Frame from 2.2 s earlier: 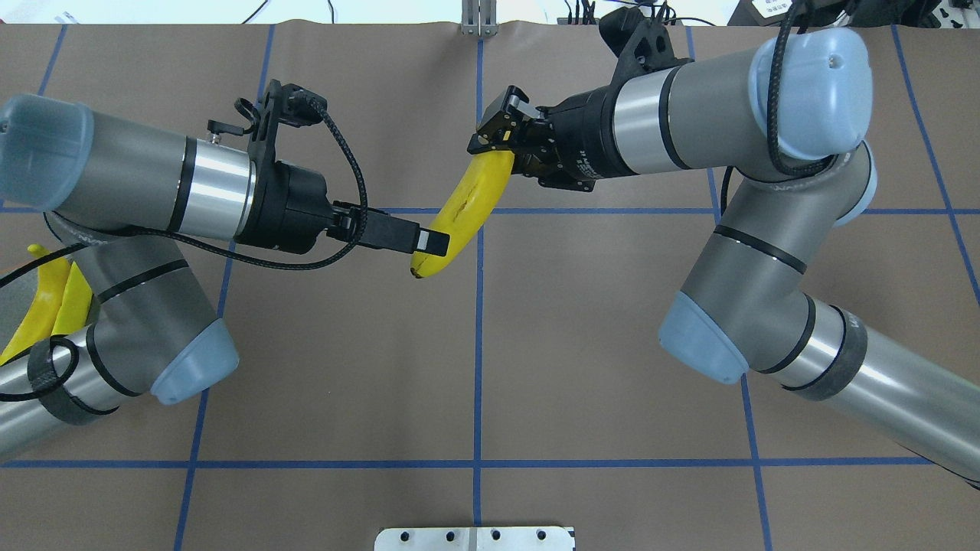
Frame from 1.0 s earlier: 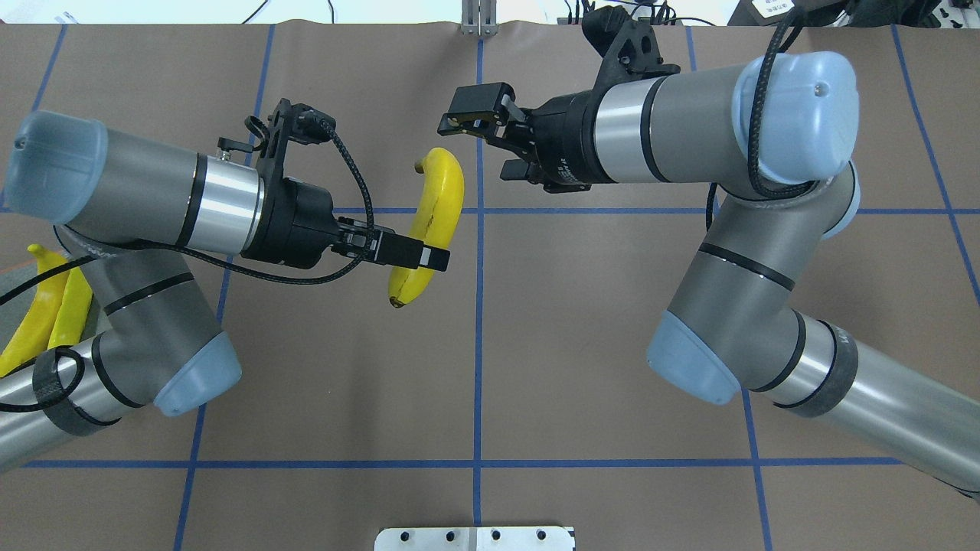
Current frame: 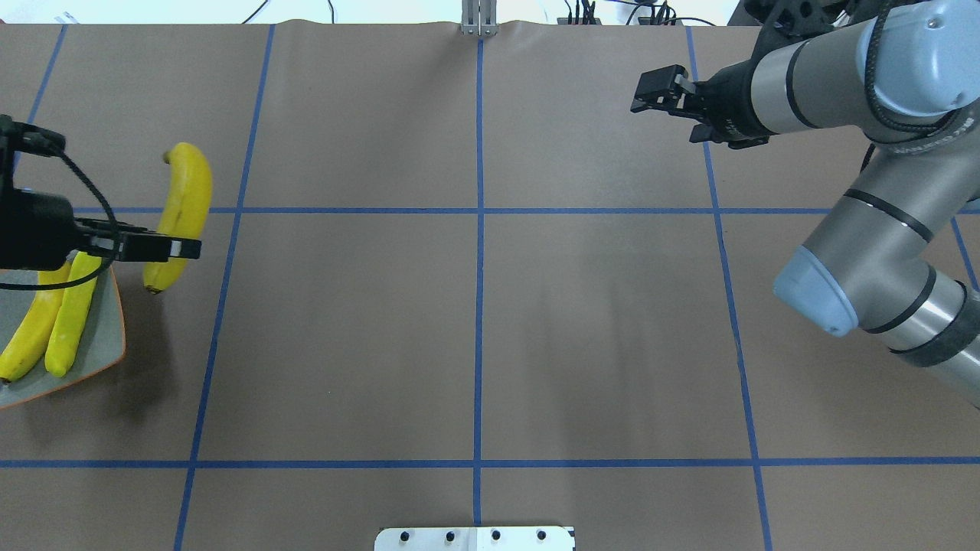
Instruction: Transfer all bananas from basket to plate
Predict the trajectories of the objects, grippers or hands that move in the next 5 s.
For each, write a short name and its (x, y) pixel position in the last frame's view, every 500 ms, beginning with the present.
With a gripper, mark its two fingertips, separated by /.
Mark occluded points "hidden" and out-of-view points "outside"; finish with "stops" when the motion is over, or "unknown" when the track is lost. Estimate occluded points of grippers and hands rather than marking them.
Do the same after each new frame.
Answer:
yellow banana with short stem: (181, 217) (29, 219) hidden hidden hidden (23, 302) stops
robot's left gripper: (182, 243)/(197, 249) (20, 260)/(38, 272) outside outside outside outside/(7, 324) (2, 257)/(38, 296) (16, 244)/(52, 283) stops
robot's right gripper: (639, 107)/(693, 134) (770, 125)/(827, 138) (893, 152)/(954, 151) (961, 165)/outside (969, 166)/outside (974, 165)/outside outside outside outside outside outside

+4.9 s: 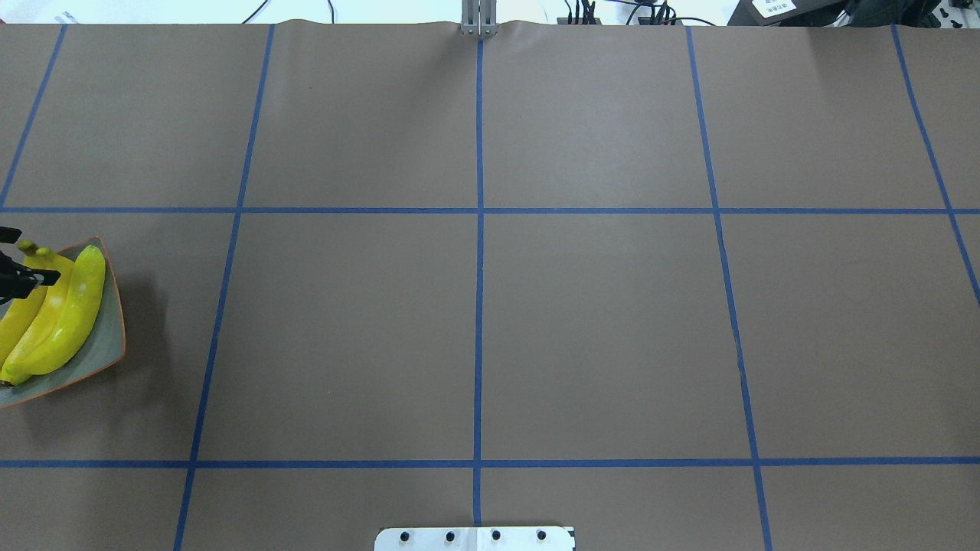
robot's left gripper: (19, 237)/(55, 276) (19, 237)/(55, 276) (21, 235)/(57, 274) (22, 234)/(58, 274) (22, 235)/(58, 274) (22, 236)/(58, 275) (29, 230)/(66, 268) (74, 196)/(114, 225) (136, 174)/(175, 196) (248, 176)/(287, 191) (374, 200)/(414, 213)
robot's right gripper: outside outside outside outside outside outside outside outside (939, 96)/(963, 103) (698, 90)/(721, 103) (530, 115)/(554, 132)

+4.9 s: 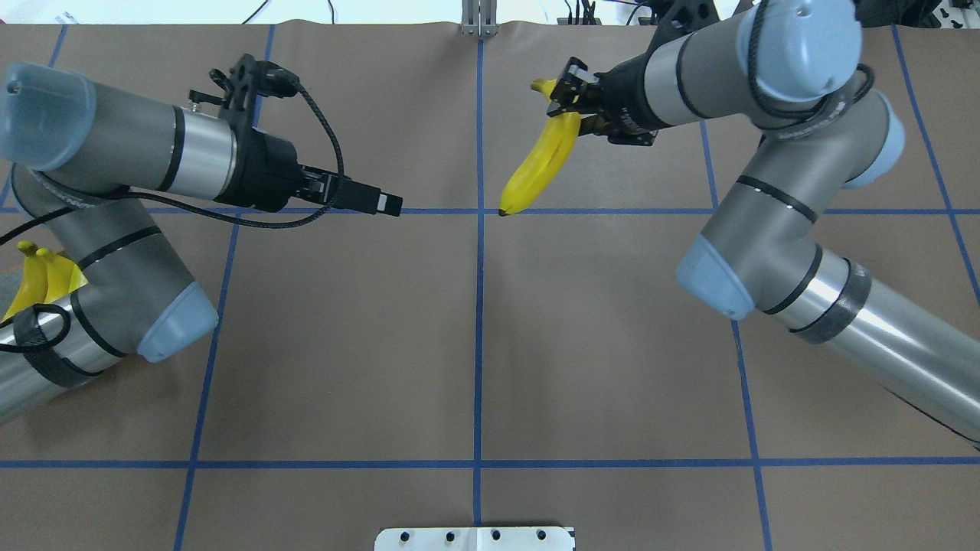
yellow banana with long stem: (544, 153) (504, 168) (465, 183) (446, 192) (443, 196) (426, 200) (323, 208) (138, 202) hidden hidden hidden
robot's left gripper: (356, 193)/(396, 206) (404, 218)/(444, 234) (406, 219)/(446, 235) (408, 219)/(448, 235) (434, 236)/(452, 244) (425, 241)/(441, 248) (319, 248)/(334, 254) (131, 239)/(147, 248) outside/(6, 278) outside outside
robot's right gripper: (551, 111)/(575, 127) (479, 132)/(503, 150) (461, 146)/(486, 163) (449, 149)/(476, 167) (446, 149)/(473, 167) (442, 129)/(497, 163) (524, 112)/(579, 148) (645, 126)/(699, 149) (760, 143)/(818, 152) (876, 156)/(936, 153) (930, 160)/outside

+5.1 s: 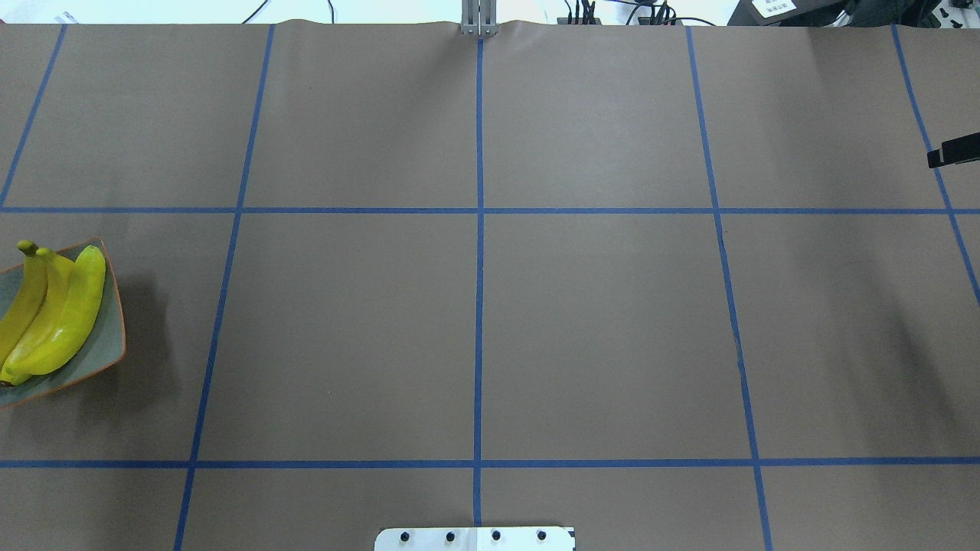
robot's right gripper: (931, 161)/outside (935, 163)/outside (935, 163)/outside (953, 161)/outside outside outside outside outside outside outside outside

